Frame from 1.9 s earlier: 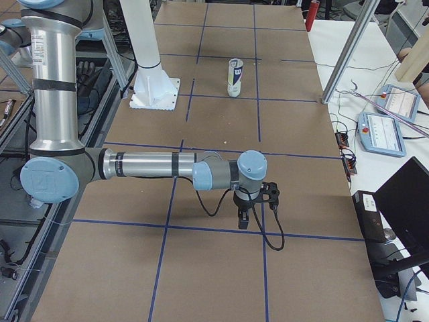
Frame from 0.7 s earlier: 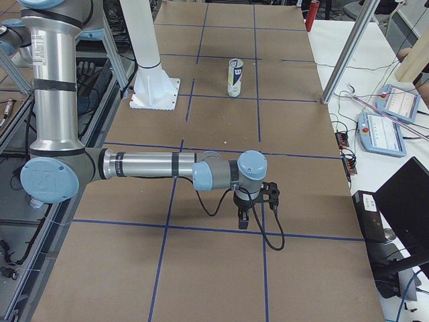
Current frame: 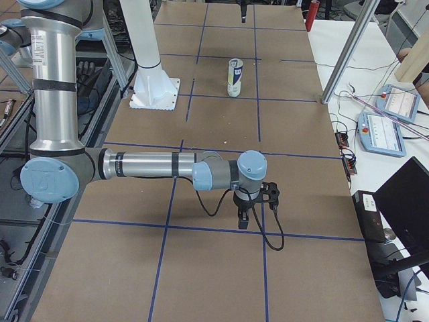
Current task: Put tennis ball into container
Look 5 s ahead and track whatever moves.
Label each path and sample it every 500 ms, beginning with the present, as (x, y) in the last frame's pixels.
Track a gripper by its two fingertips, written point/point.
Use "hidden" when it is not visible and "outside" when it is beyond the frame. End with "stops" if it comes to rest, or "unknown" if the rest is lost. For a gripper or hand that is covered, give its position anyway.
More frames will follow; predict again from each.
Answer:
yellow tennis ball: hidden hidden hidden hidden hidden hidden hidden hidden (245, 28) (242, 37) (241, 47)
robot's left gripper: (238, 33)/(238, 39) (234, 54)/(235, 61) (233, 62)/(233, 69) (233, 64)/(233, 72) (234, 66)/(234, 74) (234, 67)/(234, 74) (234, 67)/(234, 74) (238, 55)/(238, 60) (245, 29)/(245, 34) (241, 32)/(243, 37) (240, 51)/(243, 56)

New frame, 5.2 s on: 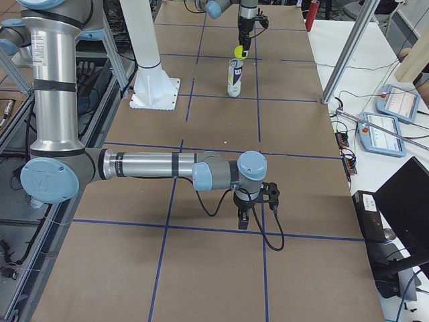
yellow tennis ball: (241, 52) (239, 57) (237, 62) (236, 66) stops
robot's left gripper: (239, 54)/(242, 59) (236, 56)/(239, 61) (235, 54)/(238, 61) (232, 48)/(234, 54) (248, 33)/(248, 40) (260, 6)/(259, 12) outside outside outside outside outside

